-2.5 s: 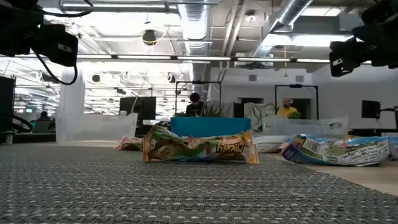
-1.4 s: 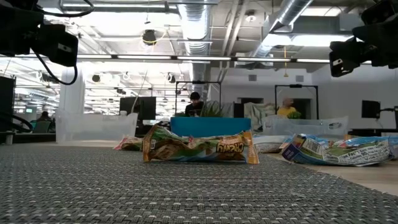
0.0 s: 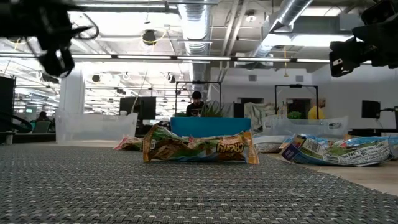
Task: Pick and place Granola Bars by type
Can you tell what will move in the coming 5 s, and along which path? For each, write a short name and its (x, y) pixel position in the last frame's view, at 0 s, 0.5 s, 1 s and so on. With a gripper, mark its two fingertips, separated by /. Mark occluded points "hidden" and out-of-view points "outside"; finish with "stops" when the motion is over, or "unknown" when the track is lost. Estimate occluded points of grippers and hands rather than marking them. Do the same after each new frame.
orange Chewy granola bar: (200, 147) (200, 147) (200, 147) (201, 147) (204, 147) (204, 147) (206, 146) (208, 97) hidden hidden hidden
robot's left gripper: (93, 26)/(88, 10) (136, 66)/(137, 55) (177, 95)/(173, 88) (170, 135)/(162, 130) (172, 142)/(167, 142) (170, 141)/(170, 141) (175, 141)/(175, 141) (189, 84)/(190, 84) (189, 86)/(190, 86) (191, 104)/(196, 103) (244, 74)/(248, 69)
robot's right gripper: (351, 35)/(331, 46) (321, 24)/(311, 39) (323, 7)/(314, 26) (322, 11)/(313, 30) (322, 11)/(313, 30) (333, 16)/(324, 34) (357, 40)/(346, 54) (337, 31)/(327, 44) (304, 35)/(300, 44) (298, 35)/(296, 44) (309, 46)/(306, 54)

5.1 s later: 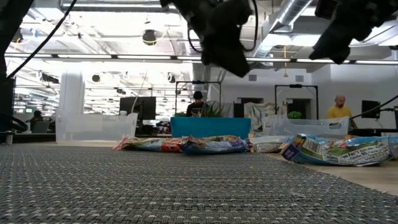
light blue granola bar: (316, 142) (316, 142) (316, 142) (316, 142) (317, 142) (310, 136) hidden hidden hidden hidden hidden
robot's left gripper: (245, 78)/(249, 75) (270, 105)/(274, 105) (250, 76)/(253, 71) (223, 65)/(223, 62) (187, 51)/(188, 47) (158, 54)/(160, 50) (158, 53)/(160, 50) (162, 55)/(164, 52) stops
robot's right gripper: (314, 51)/(311, 59) (323, 60)/(319, 67) (332, 97)/(326, 100) (324, 132)/(317, 132) (311, 132)/(305, 130) (315, 154)/(309, 151) (275, 114)/(275, 114) (232, 85)/(232, 85) (222, 77)/(224, 79) (273, 105)/(268, 108) (282, 122)/(276, 122)

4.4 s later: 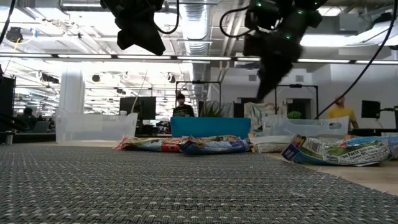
blue granola bar with orange ends: (386, 148) (386, 148) (386, 148) (386, 148) (386, 148) (386, 148) (386, 148) (386, 148) (386, 148) (369, 140) (275, 82)
robot's left gripper: (162, 54)/(164, 51) (162, 55)/(163, 52) (161, 55)/(163, 52) (162, 55)/(163, 52) (164, 55)/(166, 53) (162, 56)/(164, 55) (174, 43)/(176, 40) (189, 14)/(189, 8) (187, 17)/(187, 12) (186, 19)/(186, 14) (181, 36)/(183, 33)
robot's right gripper: (261, 99)/(259, 102) (282, 122)/(276, 122) (285, 145)/(279, 143) (279, 142)/(278, 142) (221, 83)/(221, 83) (216, 98)/(217, 99) (266, 79)/(266, 83) (375, 114)/(372, 116) (381, 147)/(375, 145) (361, 148)/(360, 148) (257, 77)/(257, 78)

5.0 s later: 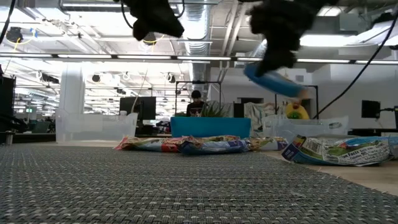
blue granola bar with orange ends: (275, 82) (228, 98) (192, 124) stops
blue granola bar with red ends: (379, 148) (379, 148) (379, 148) (379, 148) (379, 148) (365, 140) (330, 120) (295, 100) (297, 121) (298, 138) (298, 138)
robot's left gripper: (181, 36)/(183, 33) (175, 45)/(177, 42) (175, 44)/(177, 42) (176, 43)/(177, 40) (175, 30)/(175, 25) (174, 30)/(174, 25) (185, 25)/(185, 20) (185, 32)/(187, 29) (185, 32)/(187, 29) (186, 30)/(187, 27) (187, 25)/(188, 20)
robot's right gripper: (257, 77)/(257, 78) (220, 88)/(222, 89) (230, 87)/(233, 92) (332, 88)/(326, 95) outside/(397, 131) outside (295, 99)/(296, 100) (293, 104)/(294, 104) (294, 107)/(298, 107) (317, 108)/(319, 110) (343, 129)/(343, 129)

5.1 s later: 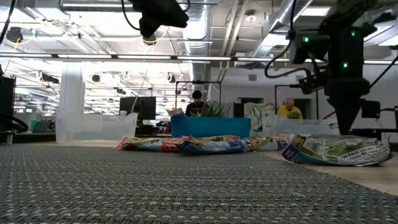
green and red granola bar: (341, 142) (342, 142) (318, 129) (281, 96) (296, 106) (301, 126) (303, 134) stops
red Chewy granola bar: (152, 144) (152, 144) (152, 144) (152, 144) (152, 144) (152, 144) (152, 144) (152, 144) (166, 119) (189, 79) (211, 39)
robot's left gripper: (187, 25)/(188, 20) (187, 25)/(188, 20) (187, 25)/(188, 20) (185, 32)/(187, 29) (185, 31)/(187, 28) (164, 47)/(163, 43) (151, 117)/(151, 116) (148, 140)/(143, 141) (148, 143)/(146, 145) (180, 99)/(181, 99) (213, 37)/(213, 37)
robot's right gripper: (344, 135)/(343, 134) (345, 144)/(345, 144) (306, 123)/(306, 124) (287, 98)/(287, 98) (294, 101)/(297, 102) (273, 92)/(280, 96) (272, 79)/(274, 86) (273, 76)/(275, 83) (269, 73)/(270, 80) (243, 44)/(247, 58) (224, 16)/(226, 32)

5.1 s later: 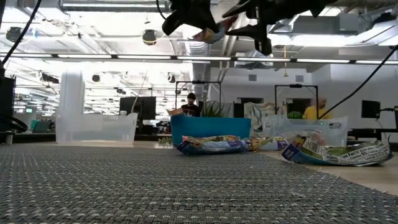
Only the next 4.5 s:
red Chewy granola bar: (216, 30) (219, 42) (223, 54) (253, 84) (283, 98) (291, 89) (307, 94) (313, 118) (317, 133) (317, 133)
robot's left gripper: (217, 32)/(217, 32) (218, 31)/(218, 31) (213, 37)/(216, 35) (208, 47)/(216, 39) (212, 41)/(217, 31) (212, 41)/(217, 32) (211, 43)/(217, 34) (209, 45)/(215, 36) (205, 54)/(208, 47) (203, 94)/(205, 92)
robot's right gripper: (223, 19)/(226, 34) (223, 25)/(226, 38) (226, 35)/(227, 37) (267, 88)/(268, 89) (282, 94)/(283, 95) (300, 74)/(301, 74) (306, 85)/(310, 85) (304, 86)/(313, 84) (272, 58)/(279, 65) (273, 42)/(276, 52)

